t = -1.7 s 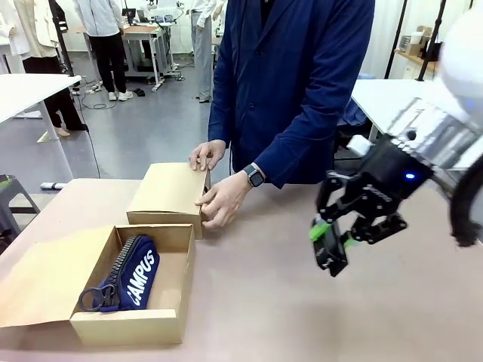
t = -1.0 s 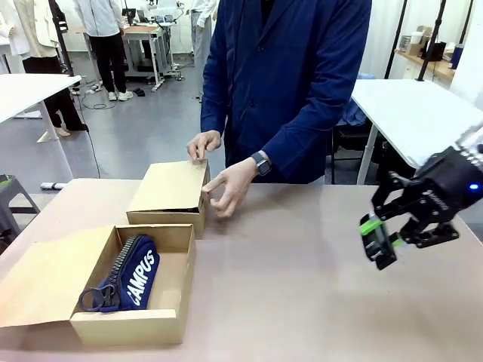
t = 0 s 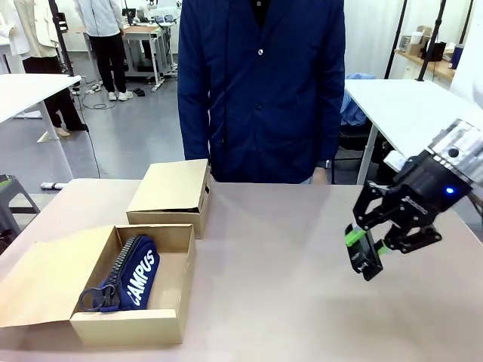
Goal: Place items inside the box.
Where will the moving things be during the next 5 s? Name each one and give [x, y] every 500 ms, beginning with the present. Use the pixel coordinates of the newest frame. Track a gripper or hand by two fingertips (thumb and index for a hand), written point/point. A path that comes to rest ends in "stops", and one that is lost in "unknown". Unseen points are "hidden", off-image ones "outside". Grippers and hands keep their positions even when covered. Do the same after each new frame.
black stapler: [364, 252] [265, 253] [165, 255] [146, 256] [173, 282] [180, 289] stops
hand on the right: [311, 189]/[315, 198] [312, 189]/[316, 198] [313, 189]/[318, 198] [311, 188]/[315, 198] [328, 189]/[331, 198] [336, 190]/[339, 199] [341, 190]/[344, 199] outside outside [322, 189]/[325, 198] [322, 189]/[325, 198]
robot's right gripper: [366, 257]/[348, 244] [230, 237]/[210, 226] [154, 256]/[134, 248] [153, 259]/[129, 250] [165, 265]/[129, 251] [170, 256]/[127, 239] [222, 228]/[183, 200] [345, 222]/[327, 178] [355, 221]/[338, 177] [481, 206]/outside outside

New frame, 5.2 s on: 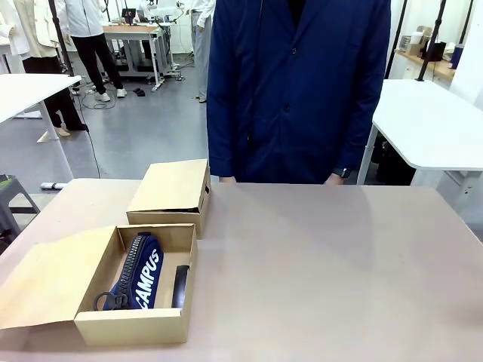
robot's left gripper: outside/[3, 179] outside/[3, 179] [26, 152]/[57, 178] [41, 233]/[77, 214] [13, 237]/[29, 194] [18, 242]/[37, 200] [18, 257]/[38, 222] outside/[18, 237] [15, 282]/[34, 252] [25, 288]/[43, 258] [15, 286]/[32, 255]

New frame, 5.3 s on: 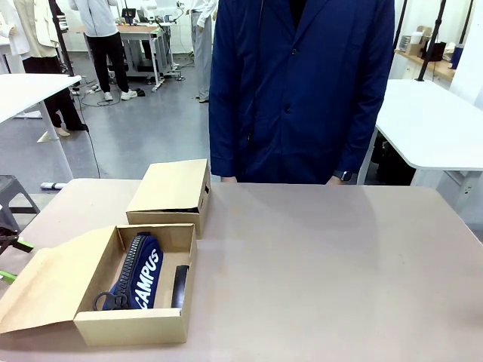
black stapler: [180, 289] [180, 289] [195, 292] [195, 292] [195, 292] hidden hidden hidden hidden hidden hidden
navy CAMPUS pencil case: [137, 275] [137, 275] [151, 278] [151, 278] [151, 278] hidden hidden hidden hidden hidden hidden
cardboard box with hinged lid: [110, 284] [110, 284] [117, 284] [115, 273] [135, 268] [149, 272] [150, 277] [152, 282] stops
robot's left gripper: [13, 284]/[30, 253] [28, 282]/[47, 251] [35, 276]/[57, 245] [30, 257]/[58, 222] [66, 249]/[91, 209] [152, 258]/[166, 223] [171, 272]/[185, 237] [144, 257]/[159, 226] [10, 229]/[46, 216] outside/[28, 220] outside/[28, 220]

